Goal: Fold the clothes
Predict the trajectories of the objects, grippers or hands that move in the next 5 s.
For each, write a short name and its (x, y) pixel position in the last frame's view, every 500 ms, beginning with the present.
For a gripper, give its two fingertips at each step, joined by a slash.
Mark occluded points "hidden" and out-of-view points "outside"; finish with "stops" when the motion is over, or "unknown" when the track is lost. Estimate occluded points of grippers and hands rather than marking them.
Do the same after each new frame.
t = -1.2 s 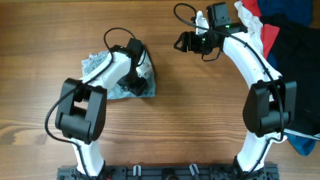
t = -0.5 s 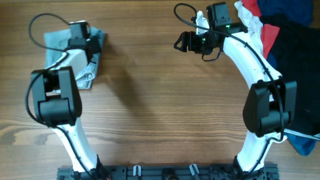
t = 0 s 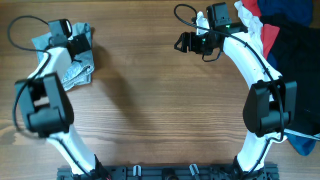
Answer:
folded light blue denim shorts: (66, 57) (67, 57) (66, 55) (60, 43) (58, 35) stops
robot's left gripper: (62, 48)/(84, 41) (49, 68)/(72, 55) (52, 76)/(67, 65) (53, 53)/(53, 52) (45, 43)/(50, 39) (24, 37)/(46, 22) (74, 50)/(95, 39) (90, 59)/(116, 54) (62, 54)/(92, 48) (78, 91)/(103, 89) (80, 95)/(104, 93)
robot's right gripper: (175, 47)/(191, 49) (175, 52)/(192, 53) (175, 54)/(193, 56) (174, 52)/(193, 53) (174, 49)/(193, 50) (173, 31)/(192, 28) (182, 15)/(206, 9) stops

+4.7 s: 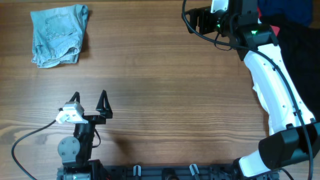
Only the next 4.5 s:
robot's right gripper: (183, 15)/(207, 9) (183, 15)/(207, 9) (183, 15)/(207, 9) (178, 15)/(202, 8) (207, 54)/(236, 35) (213, 96)/(241, 83) (211, 100)/(236, 90) stops

